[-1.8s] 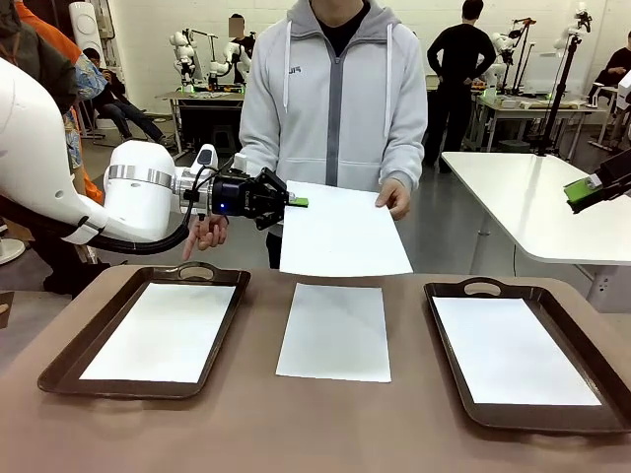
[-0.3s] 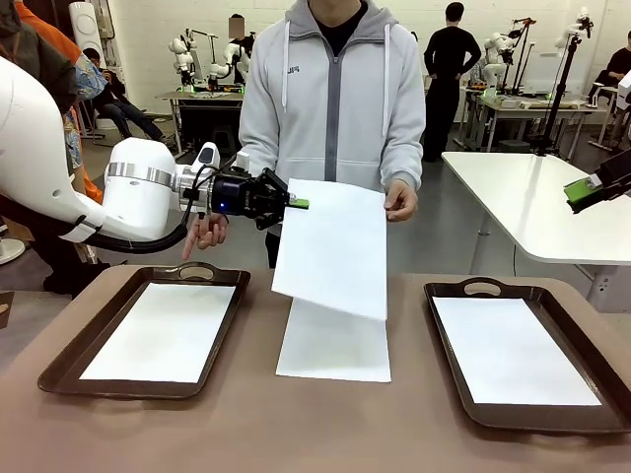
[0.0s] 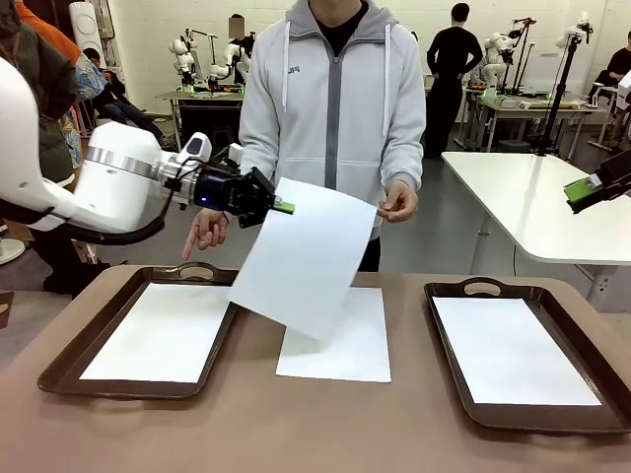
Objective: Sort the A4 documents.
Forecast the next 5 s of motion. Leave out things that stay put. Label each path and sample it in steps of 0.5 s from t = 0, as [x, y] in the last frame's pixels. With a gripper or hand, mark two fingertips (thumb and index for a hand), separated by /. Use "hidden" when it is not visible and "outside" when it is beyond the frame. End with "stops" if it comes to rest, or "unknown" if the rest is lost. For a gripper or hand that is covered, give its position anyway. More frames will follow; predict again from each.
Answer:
white A4 sheet: [306, 256] [243, 262] [185, 295] [169, 307] [164, 316] [163, 323] [162, 325] [162, 327] [165, 330] stops
hand on the left: [203, 236]/[184, 260] [202, 237]/[183, 260] [204, 236]/[186, 259] [205, 235]/[188, 258] [207, 236]/[190, 259] [208, 236]/[190, 260] [208, 236]/[190, 260] [218, 240]/[208, 251] [254, 252]/[248, 259] [264, 259]/[258, 265] [265, 261]/[259, 266]
hand on the right: [385, 208]/[378, 212] [386, 209]/[376, 213] [387, 203]/[387, 209] [378, 232]/[380, 239] [381, 265]/[388, 267] stops
robot's left gripper: [293, 209]/[293, 210] [238, 212]/[238, 213] [186, 244]/[185, 244] [171, 259]/[171, 259] [158, 271]/[157, 271] [156, 290]/[156, 290] [157, 289]/[152, 294] [158, 284]/[141, 297] [153, 274]/[122, 293] stops

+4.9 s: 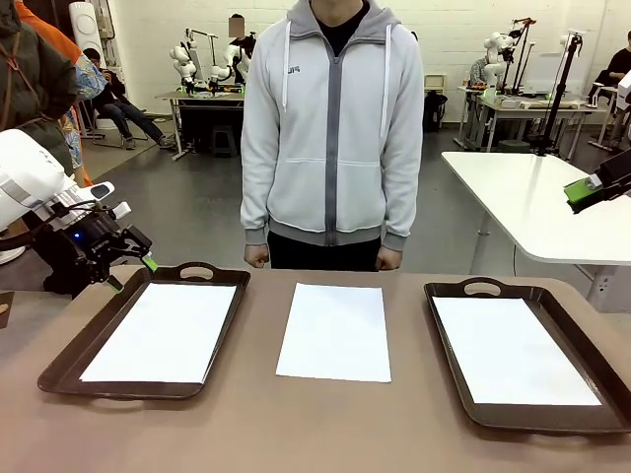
white A4 sheet: [336, 332] [336, 332] [336, 332] [336, 332] [336, 332] [336, 332] [336, 332] [336, 332] [336, 332] [339, 326] [344, 316]
hand on the left: [265, 261]/[259, 266] [266, 260]/[260, 266] [266, 258]/[260, 265] [266, 257]/[260, 264] [266, 257]/[260, 264] [266, 259]/[260, 265] [266, 260]/[260, 266] [272, 259]/[264, 265] [277, 258]/[268, 264] [286, 260]/[280, 266] [299, 264]/[295, 270]
robot's left gripper: [153, 270]/[122, 290] [153, 270]/[122, 290] [153, 270]/[122, 290] [157, 269]/[126, 288] [165, 224]/[134, 232] [150, 192]/[132, 190] [162, 191]/[152, 187] stops

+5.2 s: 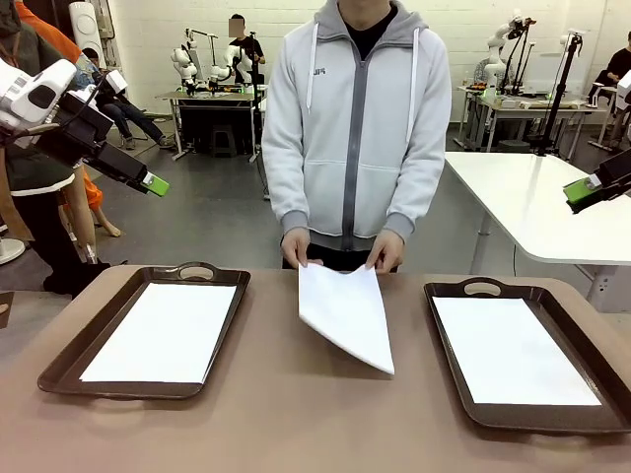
white A4 sheet: [346, 311] [336, 242] [336, 238] [336, 234] [332, 236] [327, 238] [322, 241] [317, 245] [319, 247] [323, 247] [324, 248]
hand on the left: [304, 265]/[302, 271] [297, 230]/[289, 232] [300, 228]/[292, 230] [304, 226]/[295, 229] [299, 226]/[290, 228] [295, 226]/[285, 228] [289, 227]/[280, 228] [282, 230]/[273, 233] stops
hand on the right: [368, 267]/[378, 274] [368, 228]/[379, 235] [370, 223]/[381, 230] [372, 218]/[383, 226] [416, 234]/[435, 246] [460, 249]/[487, 266] [495, 262]/[527, 282] [492, 261]/[523, 280] stops
robot's right gripper: [571, 208]/[567, 198] [571, 208]/[567, 198] [571, 208]/[567, 198] [571, 208]/[567, 198] [571, 208]/[567, 198] [571, 208]/[567, 198] [571, 208]/[567, 198] [566, 211]/[561, 198] [502, 230]/[494, 203] [436, 256]/[431, 220] [395, 271]/[388, 231]

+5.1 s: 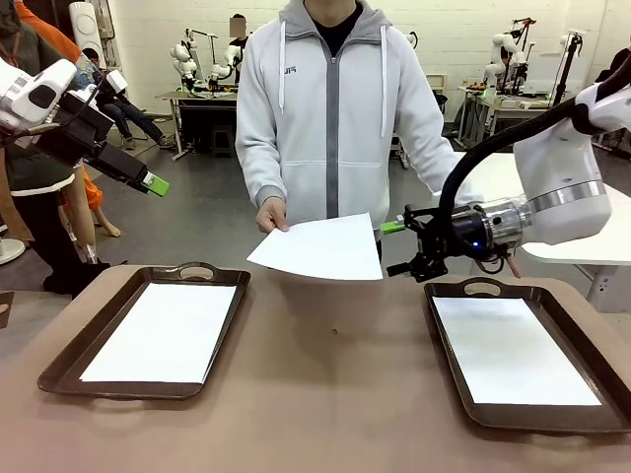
white A4 sheet: [324, 248] [327, 248] [328, 248] [329, 249] [329, 250] [329, 252] [334, 261] [345, 267] [347, 267] [348, 270] [377, 277]
hand on the left: [286, 231]/[276, 235] [287, 231]/[277, 235] [287, 231]/[277, 235] [289, 232]/[279, 236] [291, 231]/[281, 236] [290, 231]/[282, 237] [284, 236]/[282, 244] [270, 253]/[265, 259] [258, 264]/[250, 268] stops
robot's right gripper: [389, 270]/[382, 230] [368, 256]/[365, 215] [359, 260]/[356, 223] [355, 250]/[353, 230] [353, 242]/[353, 240] [355, 241]/[355, 241] [355, 240]/[355, 240] [356, 240]/[356, 240] [356, 240]/[356, 240] [356, 240]/[356, 240] [379, 255]/[379, 255]

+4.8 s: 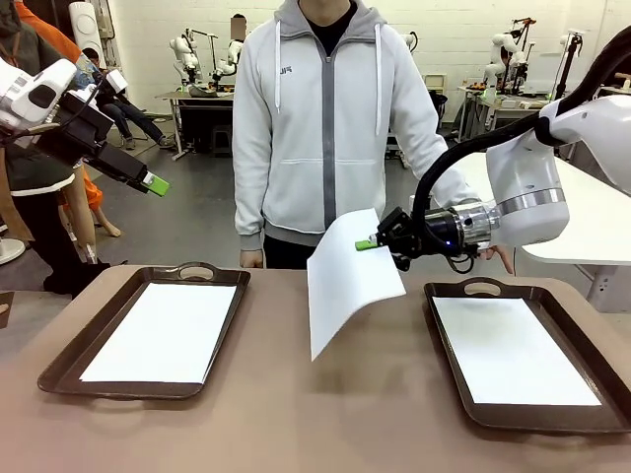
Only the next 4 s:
white A4 sheet: [348, 274] [419, 285] [480, 307] [497, 334] [505, 340] [512, 346] [517, 351] stops
hand on the right: [483, 256]/[513, 274] [484, 256]/[514, 274] [486, 256]/[516, 272] [488, 257]/[518, 271] [489, 256]/[518, 271] [489, 255]/[518, 271] [489, 253]/[518, 269] [487, 251]/[517, 268] [509, 240]/[538, 255]
robot's right gripper: [359, 247]/[359, 247] [432, 256]/[432, 256] [486, 272]/[486, 271] [513, 310]/[512, 309] [529, 327]/[528, 326] [531, 332]/[524, 325] [556, 334]/[534, 320] [581, 327]/[541, 312] [582, 327]/[541, 311]

